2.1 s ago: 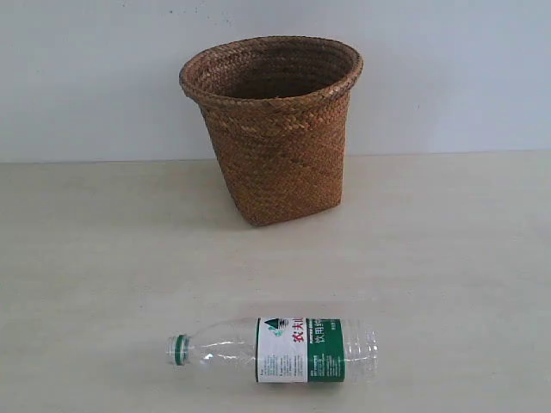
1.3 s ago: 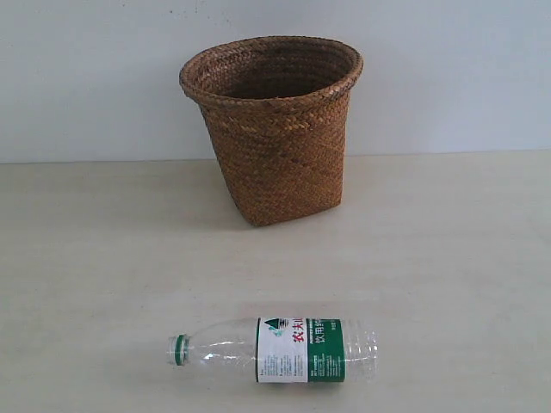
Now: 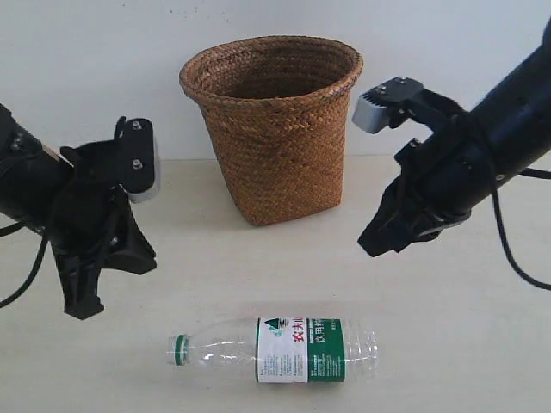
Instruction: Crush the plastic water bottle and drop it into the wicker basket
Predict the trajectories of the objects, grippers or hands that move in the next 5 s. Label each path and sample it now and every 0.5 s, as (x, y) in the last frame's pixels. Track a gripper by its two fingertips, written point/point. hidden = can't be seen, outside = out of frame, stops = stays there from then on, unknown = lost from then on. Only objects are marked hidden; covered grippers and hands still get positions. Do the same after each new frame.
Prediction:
clear plastic water bottle: (275, 350) (275, 350) (275, 350) (279, 357) (281, 364) (278, 365) (273, 370) (274, 372) (271, 358) (269, 355) (267, 361)
robot's left gripper: (147, 261)/(148, 265) (180, 300)/(167, 356) (193, 322)/(179, 377) (202, 345)/(189, 393) (199, 352)/(191, 381) (193, 354)/(185, 383) (189, 354)/(180, 383) stops
robot's right gripper: (363, 248)/(363, 248) (335, 280)/(335, 280) (335, 297)/(335, 297) (335, 295)/(335, 295) (308, 315)/(308, 315) (284, 358)/(284, 358) (286, 378)/(286, 378) (293, 381)/(293, 381) (276, 308)/(276, 308) (242, 342)/(242, 342) (229, 358)/(229, 358)

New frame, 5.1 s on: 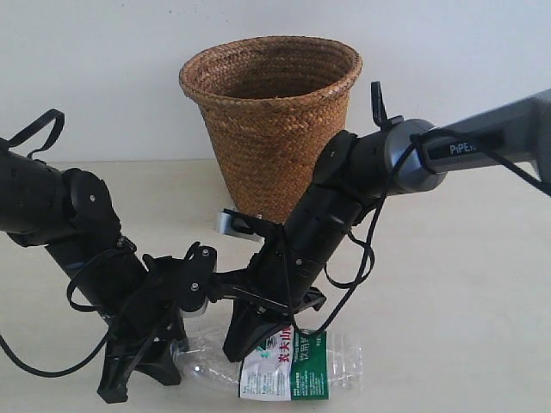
clear plastic water bottle: (266, 362) (263, 366) (269, 354) (269, 352) (272, 357) (273, 351) (289, 303) (288, 209) (272, 122) hidden hidden
robot's left gripper: (185, 354)/(177, 382) (183, 354)/(174, 382) (186, 350)/(179, 379) (186, 349)/(179, 377) (187, 350)/(181, 378) (188, 349)/(182, 377) (192, 330)/(185, 358) (193, 59)/(202, 85) (190, 23)/(214, 65) (141, 141)/(144, 143) (34, 213)/(37, 215)
robot's right gripper: (226, 360)/(226, 360) (221, 364)/(221, 364) (226, 310)/(226, 310) (261, 354)/(261, 354) (282, 385)/(282, 385) (287, 361)/(287, 361) (407, 213)/(407, 213) (469, 274)/(469, 274) (462, 270)/(462, 270) (463, 214)/(463, 214) outside

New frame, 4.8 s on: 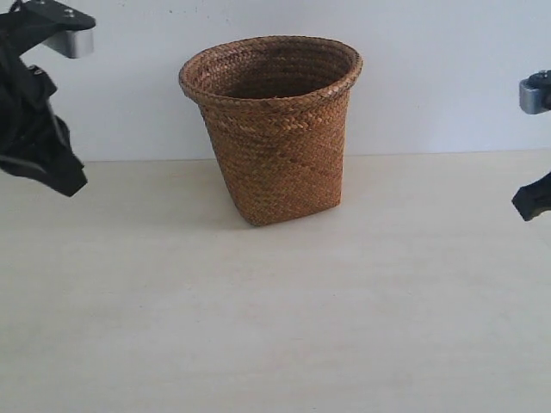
robot's left gripper: (73, 185)/(76, 187) outside outside outside outside outside outside outside outside outside outside

